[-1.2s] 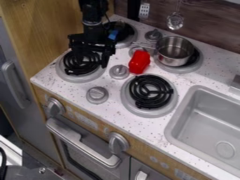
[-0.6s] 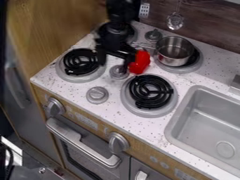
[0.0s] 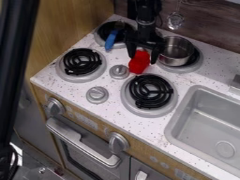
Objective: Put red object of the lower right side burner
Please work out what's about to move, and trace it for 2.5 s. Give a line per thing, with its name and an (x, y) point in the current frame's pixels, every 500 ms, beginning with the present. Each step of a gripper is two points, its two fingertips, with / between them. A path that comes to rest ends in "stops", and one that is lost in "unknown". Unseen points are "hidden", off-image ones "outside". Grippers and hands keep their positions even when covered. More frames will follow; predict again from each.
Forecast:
red toy pepper: (140, 62) (141, 61) (142, 59) (143, 68) (148, 81) (152, 89)
black robot gripper: (132, 57)/(153, 64) (131, 60)/(151, 66) (132, 59)/(152, 65) (132, 67)/(154, 75) (136, 79)/(159, 87) (140, 87)/(164, 95)

